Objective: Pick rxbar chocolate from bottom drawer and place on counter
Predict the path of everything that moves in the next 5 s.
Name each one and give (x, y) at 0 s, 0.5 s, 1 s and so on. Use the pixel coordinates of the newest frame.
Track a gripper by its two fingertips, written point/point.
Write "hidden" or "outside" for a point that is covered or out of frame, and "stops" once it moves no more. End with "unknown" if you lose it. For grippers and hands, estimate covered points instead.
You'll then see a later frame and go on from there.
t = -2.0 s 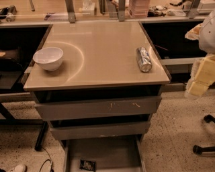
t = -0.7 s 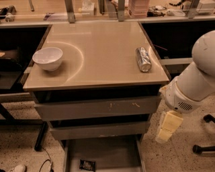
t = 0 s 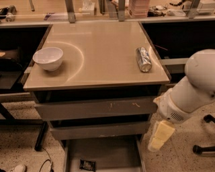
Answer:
robot gripper: (152, 149)/(154, 101) (134, 159)/(139, 118) (127, 163)/(133, 126) (125, 164)/(133, 130) (125, 167)/(133, 135) (121, 168)/(128, 136) (116, 171)/(121, 138) (112, 171)/(114, 142) (110, 171)/(112, 144) (105, 171)/(106, 146) (104, 171)/(104, 148)

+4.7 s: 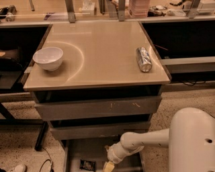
robot gripper: (104, 171)/(105, 147) (103, 171)/(104, 149) (101, 171)/(101, 149) (99, 171)/(98, 149) (97, 171)/(95, 149) (96, 171)/(93, 149) (94, 171)/(92, 149) (93, 171)/(91, 149) (94, 171)/(92, 149) (93, 171)/(92, 151) (92, 171)/(90, 153)

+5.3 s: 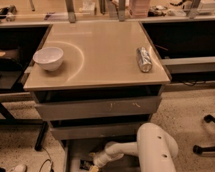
black rxbar chocolate bar: (87, 165) (87, 167) (87, 167) (87, 168) (88, 169) (89, 168) (91, 168) (96, 166) (99, 163) (100, 161) (102, 159)
robot gripper: (90, 171)/(89, 155) (88, 170)/(88, 160) (86, 168)/(87, 162) (86, 167)/(87, 163) (87, 167)/(87, 164) (89, 166)/(89, 164) (90, 165)/(90, 163) (96, 163)/(96, 160) (98, 160)/(98, 158) (100, 158)/(100, 156) (101, 156)/(101, 154)

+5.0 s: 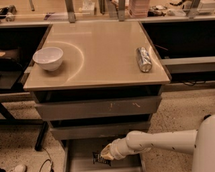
black rxbar chocolate bar: (102, 159) (100, 157) (99, 154) (98, 152) (99, 145) (100, 136) (101, 130) (101, 119) (103, 104) (105, 94) (106, 84)
robot gripper: (101, 156)/(101, 154) (99, 154)/(99, 152) (98, 152)/(98, 149) (97, 149)/(97, 147) (97, 142)/(98, 139) (98, 134)/(98, 131) (98, 127)/(99, 124) (99, 116)/(99, 113) (101, 101)/(101, 98) (102, 91)/(103, 87) (103, 80)/(104, 77)

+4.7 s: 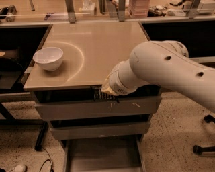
black rxbar chocolate bar: (105, 94) (106, 79) (107, 70) (106, 65) (105, 64) (103, 65) (102, 65) stops
robot gripper: (102, 91)/(102, 87) (104, 75)/(104, 71) (104, 66)/(105, 63) (104, 60)/(105, 57) (103, 59)/(104, 56) (101, 61)/(102, 58) (101, 61)/(101, 58) (101, 65)/(103, 54) (102, 77)/(107, 39) (121, 63)/(124, 24) (139, 50)/(141, 10)

